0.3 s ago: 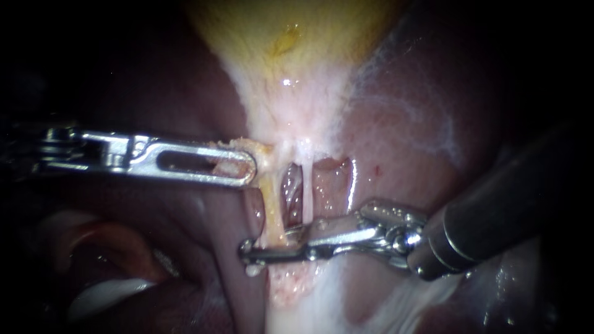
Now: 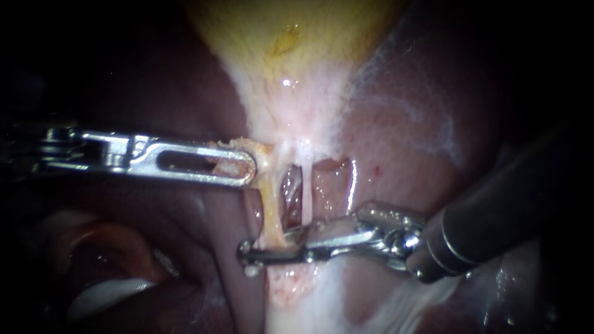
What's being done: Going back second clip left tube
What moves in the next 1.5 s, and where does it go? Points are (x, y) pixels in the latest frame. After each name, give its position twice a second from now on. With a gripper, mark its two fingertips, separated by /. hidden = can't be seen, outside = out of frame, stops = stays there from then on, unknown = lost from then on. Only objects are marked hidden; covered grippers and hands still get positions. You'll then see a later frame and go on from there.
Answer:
right gripper: (241, 246)/(242, 258) (256, 222)/(255, 261) (303, 190)/(302, 243) (352, 162)/(352, 220)

